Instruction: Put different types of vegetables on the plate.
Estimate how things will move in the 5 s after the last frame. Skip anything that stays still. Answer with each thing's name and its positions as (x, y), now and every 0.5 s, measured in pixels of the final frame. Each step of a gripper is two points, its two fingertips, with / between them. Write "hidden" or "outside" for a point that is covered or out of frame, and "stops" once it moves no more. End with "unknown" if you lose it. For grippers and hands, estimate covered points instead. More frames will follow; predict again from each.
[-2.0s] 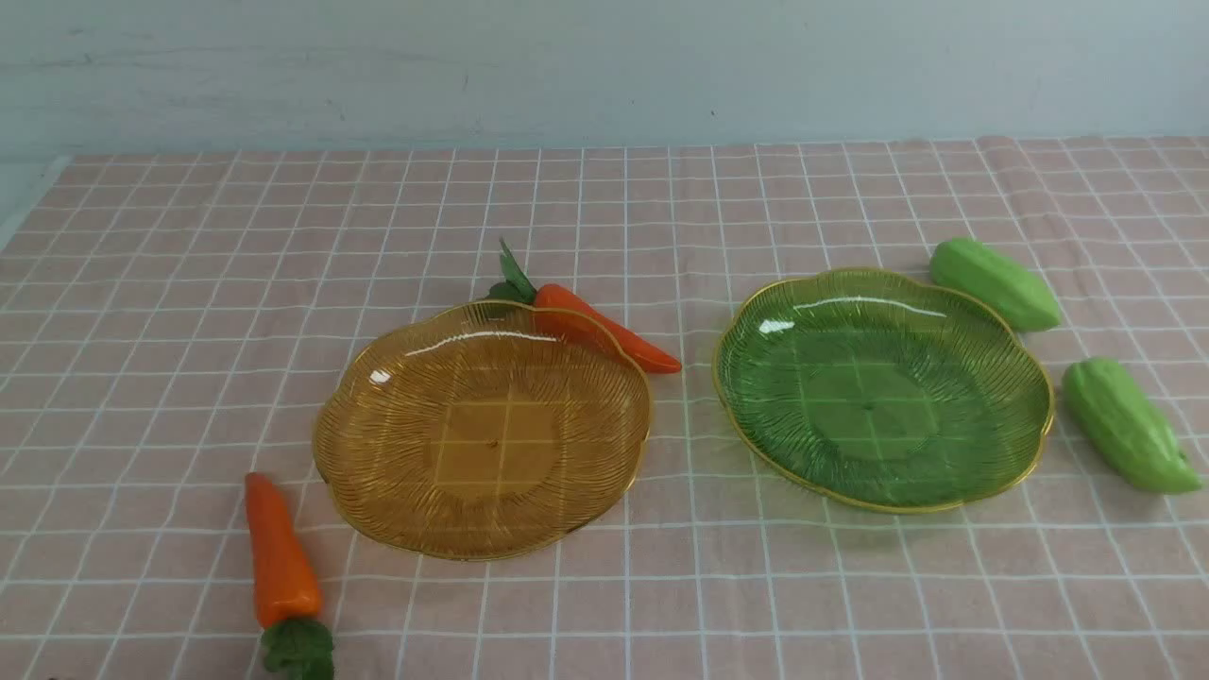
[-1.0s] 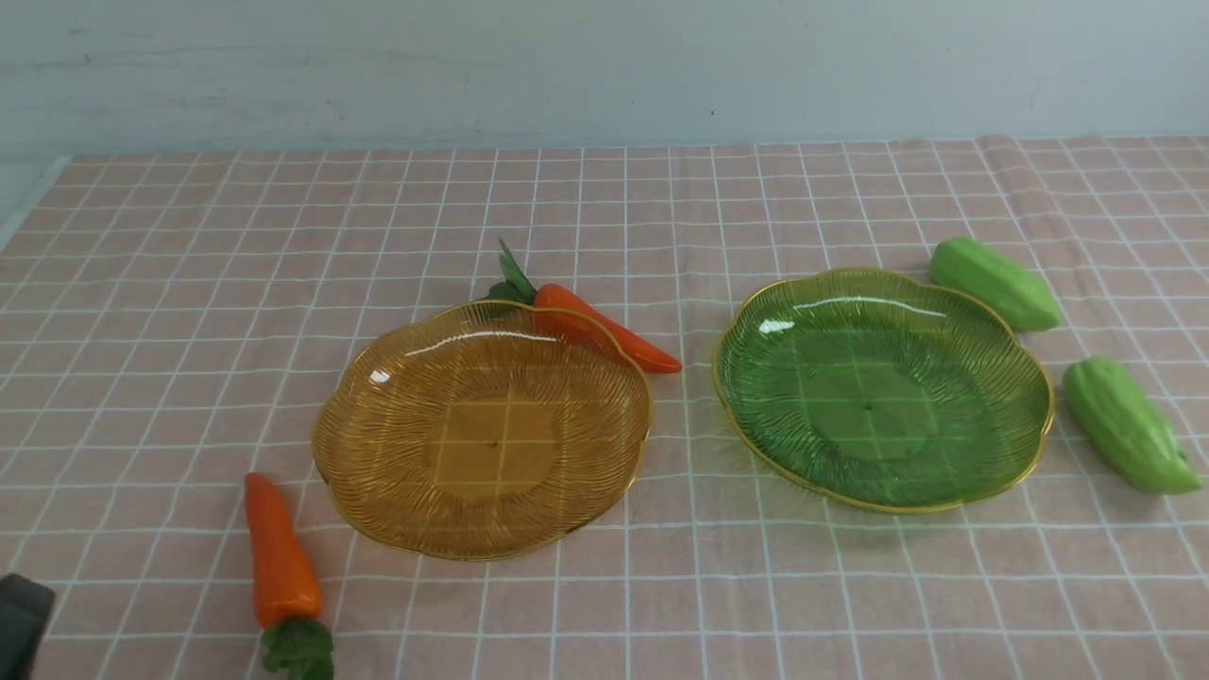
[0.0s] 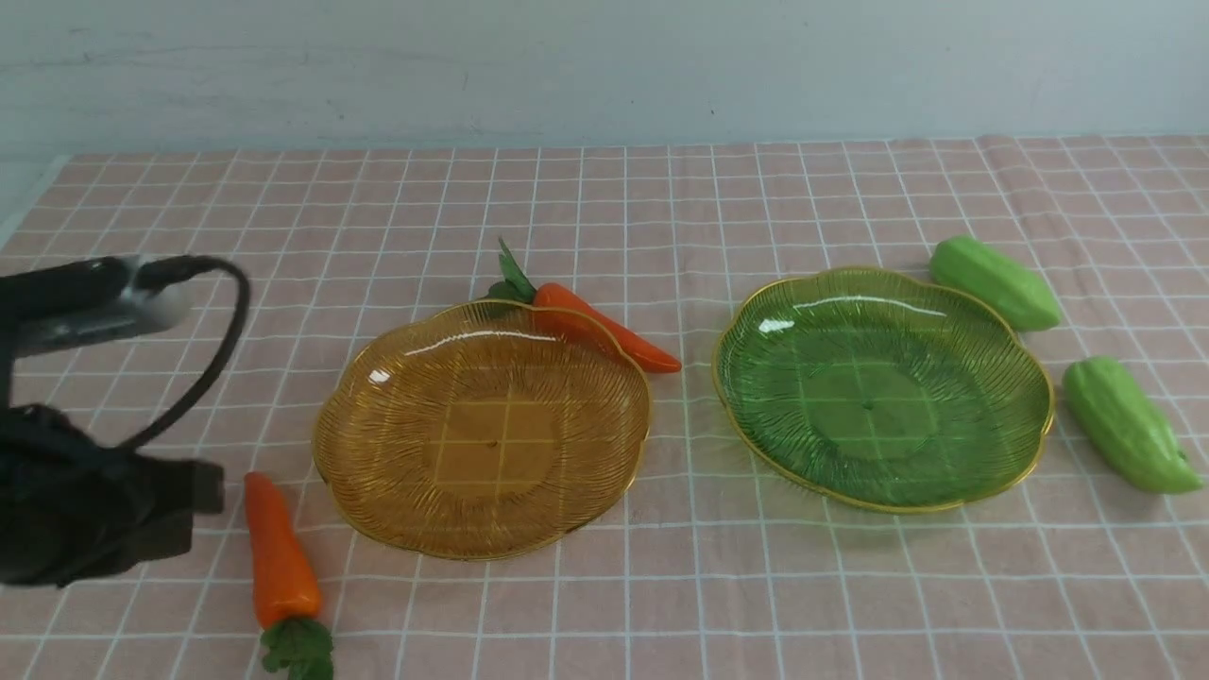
orange carrot with green leaves: (283, 574) (283, 574) (258, 577) (194, 584) (351, 401) (443, 425) (457, 442) stops
green gourd: (1130, 425) (1130, 425) (1130, 425) (1130, 425) (1130, 425) (1130, 425) (1143, 406) (1134, 372) (988, 388) (871, 400) (871, 400)
left gripper: (151, 548)/(170, 540) (219, 544)/(260, 534) (209, 580)/(267, 573) (154, 603)/(222, 609) (328, 424)/(384, 431) (400, 390)/(477, 399) (415, 397)/(462, 399) (423, 405)/(441, 401) (435, 410)/(452, 406) (444, 414)/(461, 411) (444, 418)/(460, 414)
right gripper: outside outside outside outside outside (1200, 363)/(1207, 368) (1155, 385)/(1205, 384) (1111, 365)/(1194, 358) (1039, 290)/(1129, 286) (977, 237)/(1070, 234) (959, 267)/(1037, 264)

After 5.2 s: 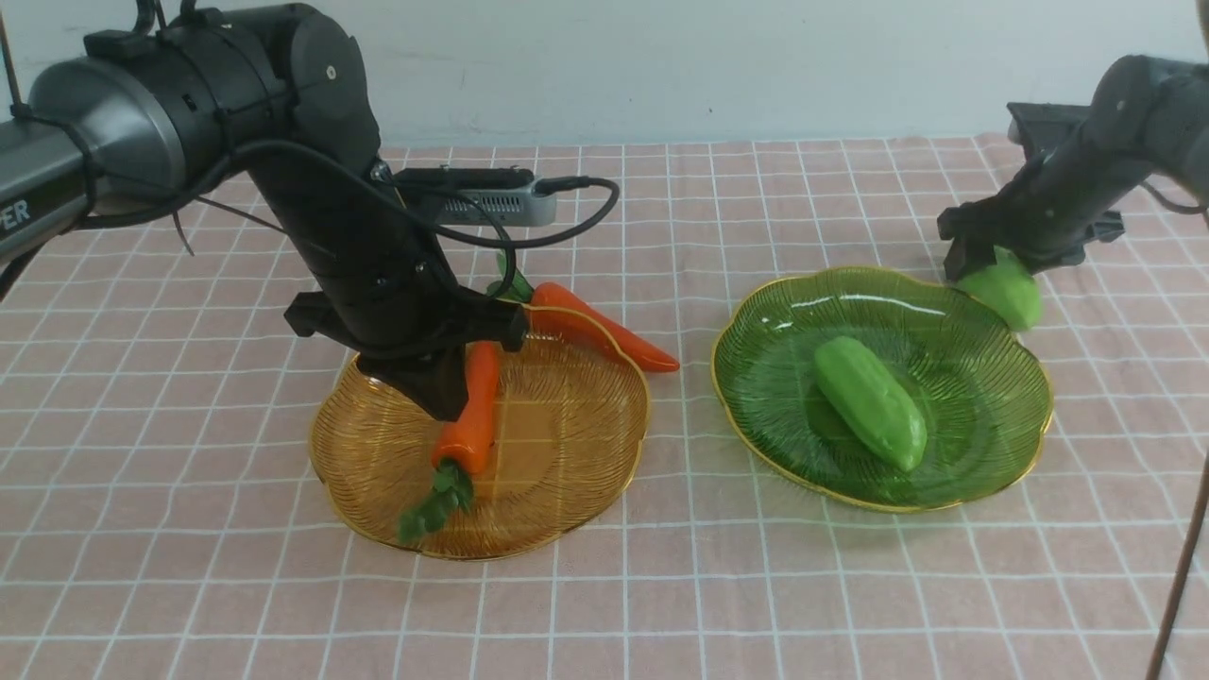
green gourd: (994, 283) (1113, 91) (1015, 291) (949, 405) (939, 395) stops
left gripper: (444, 419)/(459, 416) (461, 421)/(476, 417) (488, 310)/(503, 309) (508, 243)/(523, 242) (511, 265)/(530, 262) (508, 298)/(531, 295) (523, 253)/(542, 249) (534, 213)/(552, 210) (527, 263)/(579, 252) (529, 312)/(610, 291) (557, 316)/(628, 299)
right gripper: (952, 280)/(1024, 276) (1058, 79)/(1158, 74) (985, 265)/(1079, 264) (941, 382)/(1034, 383) (941, 392)/(1037, 391) (943, 393)/(1037, 391) (929, 390)/(1022, 392) (914, 387)/(1007, 393) (900, 390)/(992, 395) (890, 393)/(980, 397) (890, 393)/(980, 397)

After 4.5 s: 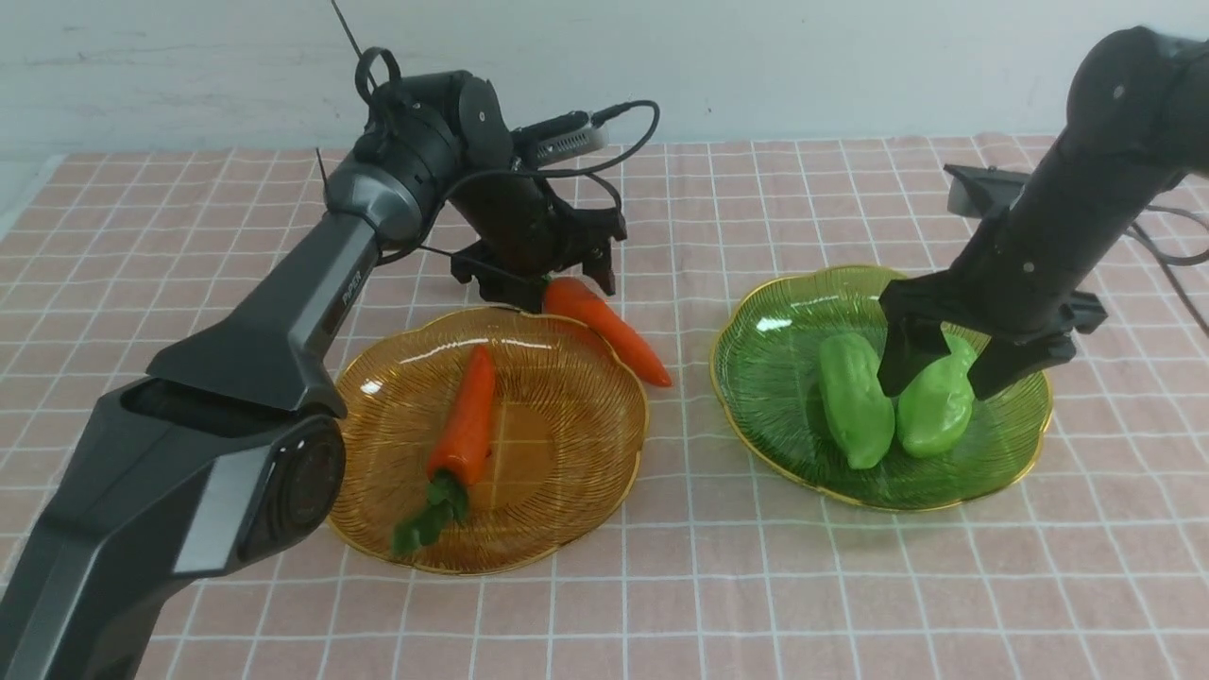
orange carrot with green leaves: (582, 314) (599, 317) (610, 253) (623, 165) (581, 226) (503, 406) (508, 415) (513, 423) stops
left gripper: (529, 312)/(610, 291) (557, 316)/(628, 299) (577, 245)/(636, 233) (593, 147)/(651, 139) (550, 198)/(612, 195) (446, 363)/(501, 366) (385, 339)/(426, 335) (324, 315)/(351, 305) outside outside outside
right gripper: (890, 393)/(980, 397) (890, 393)/(980, 397) (896, 368)/(989, 371) (942, 331)/(1045, 329) (1007, 307)/(1123, 301) (1013, 312)/(1130, 308) outside outside outside outside outside

